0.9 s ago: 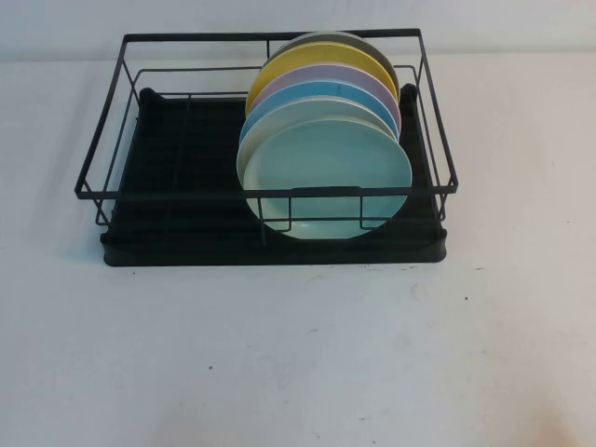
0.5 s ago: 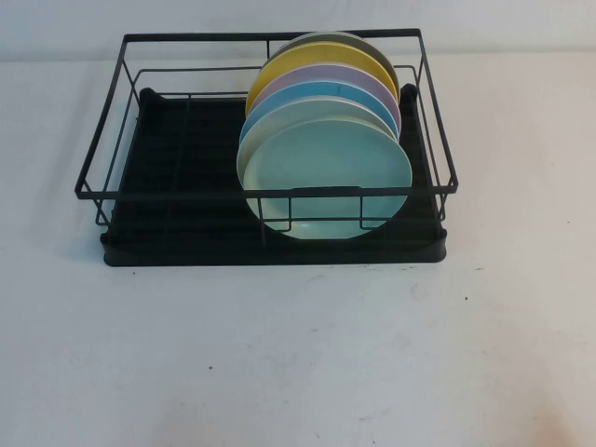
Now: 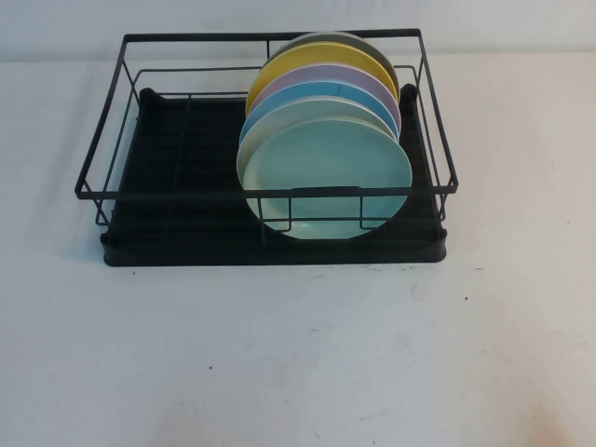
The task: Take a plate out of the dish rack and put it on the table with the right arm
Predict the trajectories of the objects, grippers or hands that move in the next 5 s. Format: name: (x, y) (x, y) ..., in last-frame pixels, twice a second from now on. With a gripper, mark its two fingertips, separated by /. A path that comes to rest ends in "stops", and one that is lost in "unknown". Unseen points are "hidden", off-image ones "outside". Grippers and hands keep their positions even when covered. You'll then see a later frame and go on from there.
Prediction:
mint green plate: (328, 180) (328, 180) (328, 180) (328, 180) (327, 179) (327, 178) (327, 178) (327, 178) (327, 177) (326, 175) (329, 104)
robot's right gripper: outside outside outside outside (429, 164)/(429, 164) (370, 159)/(387, 142) (382, 129)/(401, 108) (382, 149)/(399, 131) (383, 148)/(401, 131) (382, 158)/(393, 148) (399, 98)/(402, 96)

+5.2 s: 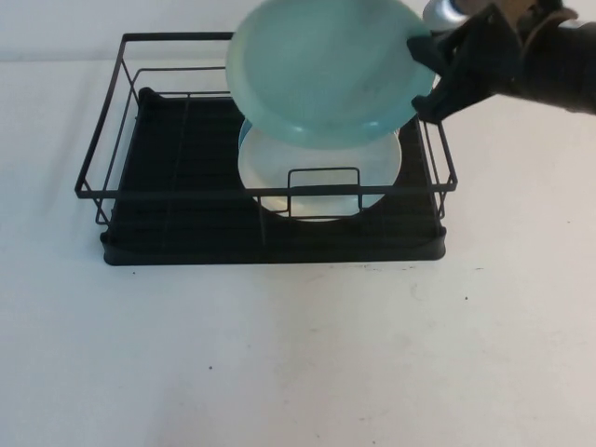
mint green plate: (331, 68) (334, 148) (334, 295) (321, 320) (320, 325) (316, 328) stops
robot's right gripper: (416, 43)/(418, 40) (444, 140)/(447, 139) (415, 310)/(417, 310) (393, 329)/(395, 330) (387, 333)/(403, 336) (384, 315)/(404, 317) (479, 295)/(480, 295) (576, 310)/(576, 310) outside outside outside

